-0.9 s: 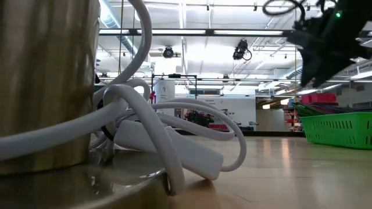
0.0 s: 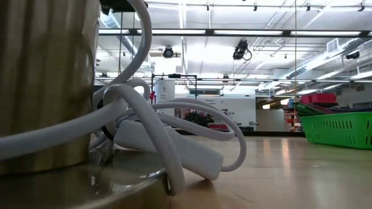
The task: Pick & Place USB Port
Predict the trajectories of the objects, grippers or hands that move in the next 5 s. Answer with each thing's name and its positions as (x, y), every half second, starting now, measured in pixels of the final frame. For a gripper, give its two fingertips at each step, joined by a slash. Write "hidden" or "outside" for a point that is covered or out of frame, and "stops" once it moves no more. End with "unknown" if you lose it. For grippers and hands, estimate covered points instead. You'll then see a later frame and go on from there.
robot's left gripper: (145, 11)/(147, 9) (135, 35)/(136, 34) (106, 53)/(106, 50) (102, 66)/(101, 63) (102, 68)/(102, 64) (102, 63)/(101, 59) (103, 60)/(102, 56) stops
robot's right gripper: outside (201, 25)/(206, 32) (228, 66)/(232, 73) (255, 86)/(257, 93) (256, 89)/(258, 95) (261, 65)/(262, 74) (296, 2)/(291, 17) outside (297, 12)/(293, 26) (286, 52)/(284, 62) (286, 56)/(284, 63)

